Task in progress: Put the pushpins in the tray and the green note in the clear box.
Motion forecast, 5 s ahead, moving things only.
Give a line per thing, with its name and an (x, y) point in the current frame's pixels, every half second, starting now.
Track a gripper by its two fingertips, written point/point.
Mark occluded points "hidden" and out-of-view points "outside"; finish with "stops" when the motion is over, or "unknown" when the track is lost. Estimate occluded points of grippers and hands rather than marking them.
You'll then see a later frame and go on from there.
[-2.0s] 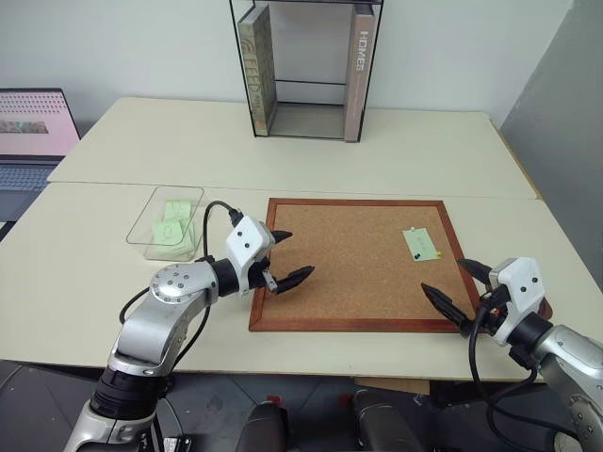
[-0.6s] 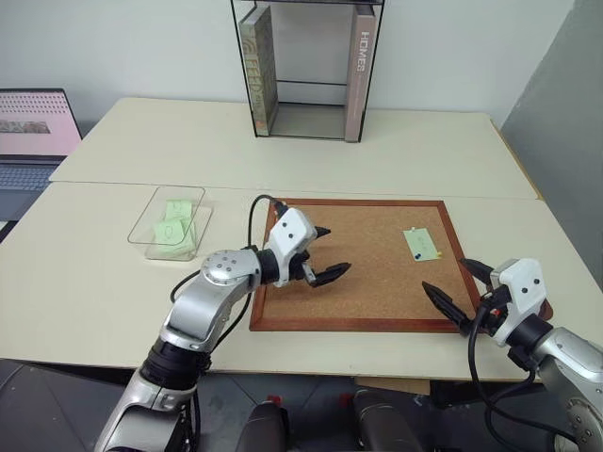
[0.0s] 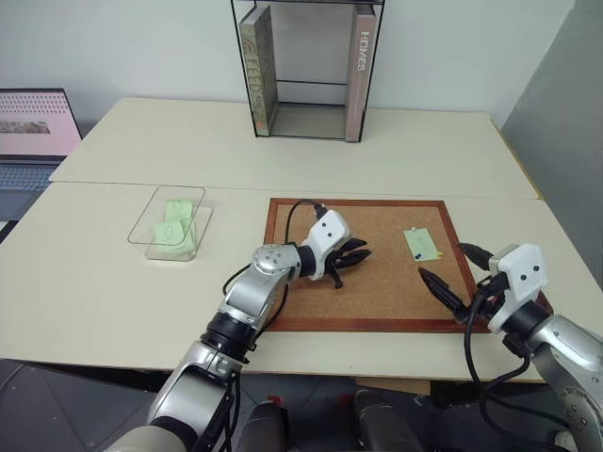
left gripper: (367, 243)/(371, 251) (367, 255)/(369, 258) (367, 257)/(369, 260) (367, 259)/(368, 262) (366, 259)/(368, 261) (366, 259)/(368, 262) stops
right gripper: (418, 267)/(456, 243) (409, 240)/(443, 222) (398, 231)/(430, 221) (406, 229)/(418, 225) (409, 219)/(412, 218) (435, 228)/(438, 227) (500, 279)/(503, 277) (515, 299)/(519, 298) (487, 260)/(517, 251) (439, 250)/(460, 247) (438, 250)/(447, 249)

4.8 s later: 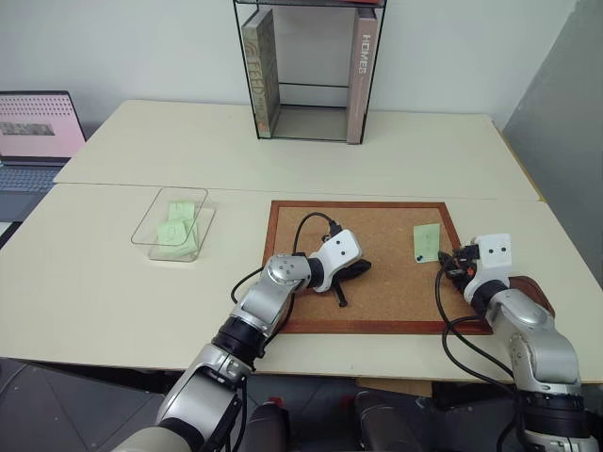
green note: (426, 242) (425, 242) (427, 243) (425, 243) (423, 243) (423, 243) (423, 243) (425, 234) (428, 220) (427, 214) (415, 218)
left gripper: (369, 262)/(371, 266) (369, 262)/(371, 265) (370, 263)/(372, 266) (369, 263)/(371, 266) (367, 263)/(369, 266) (367, 263)/(369, 266) (367, 263)/(369, 266) (367, 262)/(369, 265) (367, 262)/(369, 265) (364, 235)/(371, 243) (375, 221)/(387, 232)
right gripper: (438, 251)/(450, 250) (437, 248)/(443, 247) (473, 253)/(476, 251) (508, 282)/(511, 280) (509, 278)/(528, 277) (453, 264)/(481, 258) (413, 260)/(435, 252) (411, 248)/(424, 244) (412, 234)/(417, 230) (410, 232)/(412, 229) (400, 238)/(402, 235)

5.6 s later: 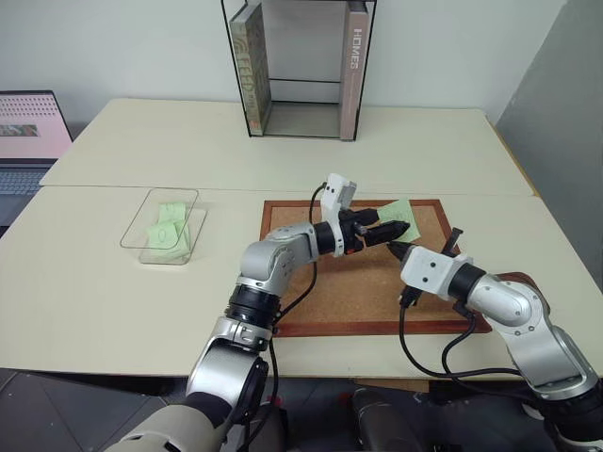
green note: (399, 222) (394, 222) (386, 221) (382, 224) (389, 226) (395, 229) (393, 226) (391, 223) (238, 172) (145, 192) (156, 217)
left gripper: (392, 214)/(410, 225) (399, 222)/(404, 225) (393, 222)/(395, 224) (387, 223)/(389, 225) (395, 225)/(397, 227) (400, 227)/(402, 229) (399, 224)/(401, 226) (398, 221)/(399, 223) (243, 168)/(244, 171) (150, 189)/(152, 192) (138, 198)/(167, 201)
right gripper: (386, 245)/(388, 242) (381, 246)/(383, 243) (377, 244)/(379, 241) (403, 249)/(406, 247) (468, 277)/(471, 274) (516, 299)/(519, 295) (513, 286)/(530, 280) (509, 273)/(542, 265) (386, 239)/(404, 211) (334, 246)/(344, 215) (331, 250)/(340, 218)

